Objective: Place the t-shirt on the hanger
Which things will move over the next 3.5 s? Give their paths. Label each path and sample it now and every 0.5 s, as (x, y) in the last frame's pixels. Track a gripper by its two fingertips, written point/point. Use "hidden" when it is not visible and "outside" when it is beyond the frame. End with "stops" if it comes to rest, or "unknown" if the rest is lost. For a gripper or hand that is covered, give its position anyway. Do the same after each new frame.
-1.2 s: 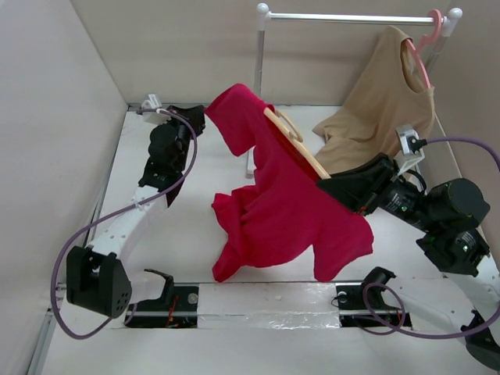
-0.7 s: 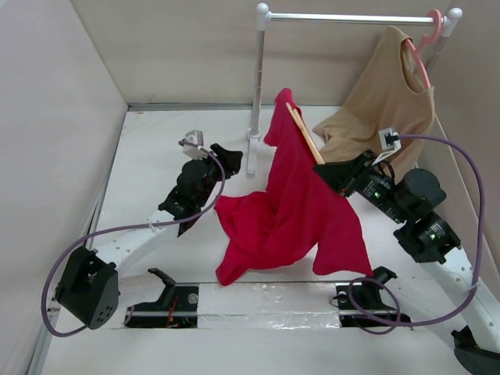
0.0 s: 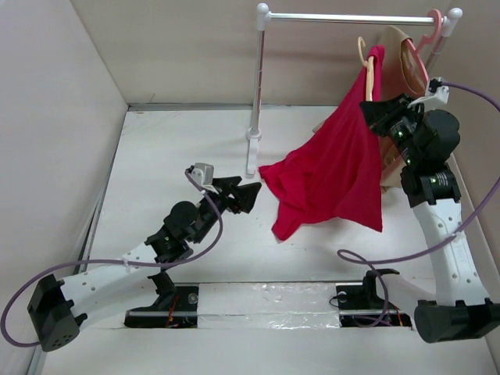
red t-shirt: (337, 160) (349, 145) (359, 133) (361, 130) (364, 131) stops
wooden hanger: (370, 81) (390, 65) (405, 57) (408, 53) (410, 56) stops
robot's left gripper: (241, 176)/(259, 182) (237, 179)/(256, 184) (238, 180)/(257, 186) (240, 181)/(259, 186) (241, 182)/(260, 188) (234, 180)/(255, 185) (220, 179)/(241, 182) (214, 193)/(232, 193)
robot's right gripper: (363, 101)/(365, 101) (386, 78)/(386, 79) (399, 71)/(399, 72) (406, 67)/(406, 68) (412, 66)/(412, 75) (426, 57)/(434, 75) (347, 139)/(357, 131) (319, 191)/(331, 183)

